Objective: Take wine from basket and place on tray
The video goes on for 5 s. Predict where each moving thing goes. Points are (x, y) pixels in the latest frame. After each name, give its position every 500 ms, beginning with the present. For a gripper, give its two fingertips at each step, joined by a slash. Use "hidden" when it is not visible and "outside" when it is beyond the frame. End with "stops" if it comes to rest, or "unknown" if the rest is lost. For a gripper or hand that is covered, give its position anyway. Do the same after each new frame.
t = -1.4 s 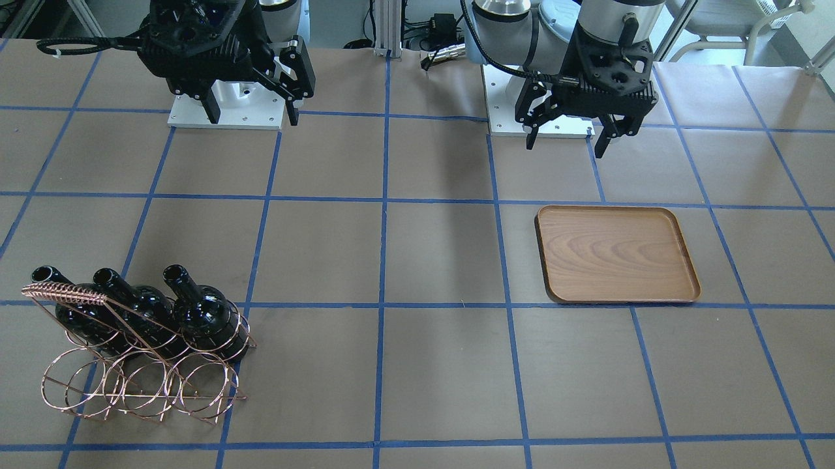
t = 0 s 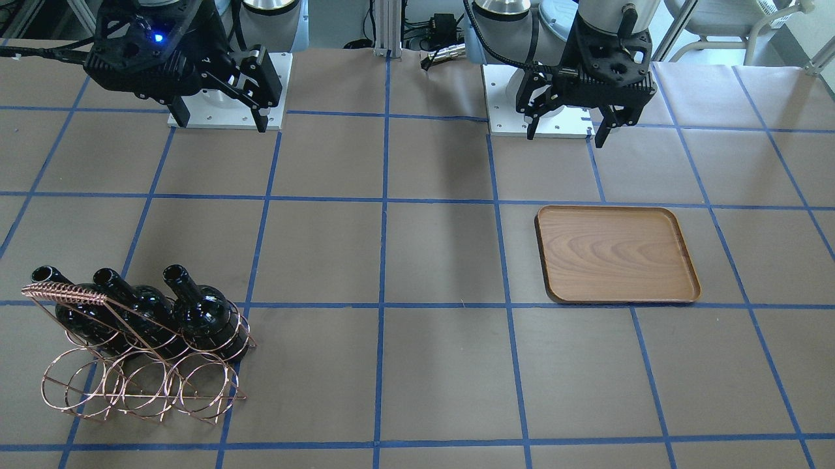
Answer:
dark wine bottle: (149, 314) (149, 314) (149, 314) (149, 314) (149, 314) (149, 314) (149, 314) (156, 303) (182, 265) (207, 228) (254, 203)
robot's left gripper: (594, 144)/(532, 137) (594, 145)/(532, 137) (594, 145)/(532, 137) (594, 145)/(532, 137) (594, 145)/(532, 138) (593, 145)/(531, 138) (593, 146)/(531, 138) (593, 146)/(531, 139) (593, 146)/(531, 138) (610, 147)/(548, 140) (662, 147)/(599, 145)
robot's right gripper: (263, 130)/(191, 125) (261, 127)/(190, 121) (262, 127)/(192, 122) (245, 140)/(174, 133) (159, 216)/(90, 207) (146, 270)/(83, 263) (150, 290)/(94, 287) (137, 292)/(114, 291) (112, 274)/(87, 273) (102, 177)/(74, 175) (259, 161)/(236, 156)

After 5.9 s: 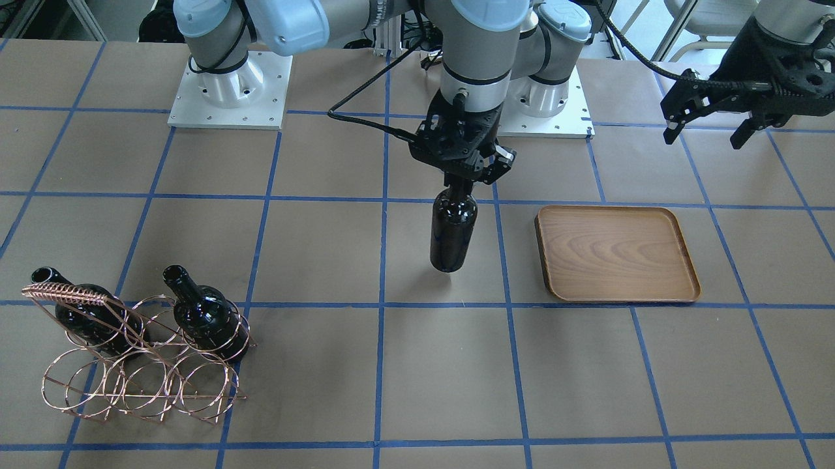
dark wine bottle: (453, 227) (490, 236) (496, 240) stops
robot's left gripper: (730, 146)/(668, 142) (731, 147)/(670, 143) (730, 147)/(670, 143) (728, 148)/(668, 144) (701, 151)/(640, 146) (608, 156)/(547, 149) (557, 185)/(500, 173) (543, 206)/(489, 194) (534, 212)/(489, 201) stops
robot's right gripper: (466, 190)/(447, 183) (510, 203)/(492, 196) (518, 200)/(497, 193) (526, 194)/(489, 181) (469, 178)/(410, 163) (313, 143)/(247, 135) (260, 128)/(192, 124) stops

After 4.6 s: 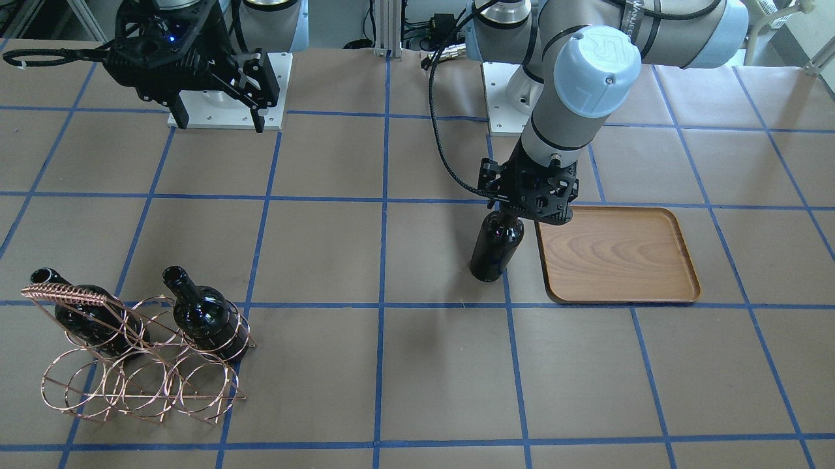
dark wine bottle: (497, 241) (497, 241) (497, 241) (499, 240) (505, 239) (562, 233) (620, 227) (638, 226) stops
robot's left gripper: (529, 213)/(491, 205) (527, 214)/(492, 206) (523, 213)/(494, 207) (517, 211)/(499, 207) (525, 209)/(506, 205) (578, 200)/(557, 196) (659, 194)/(639, 190) (682, 194)/(664, 190) (683, 199)/(666, 194) (689, 200)/(663, 194) (701, 187)/(648, 181)

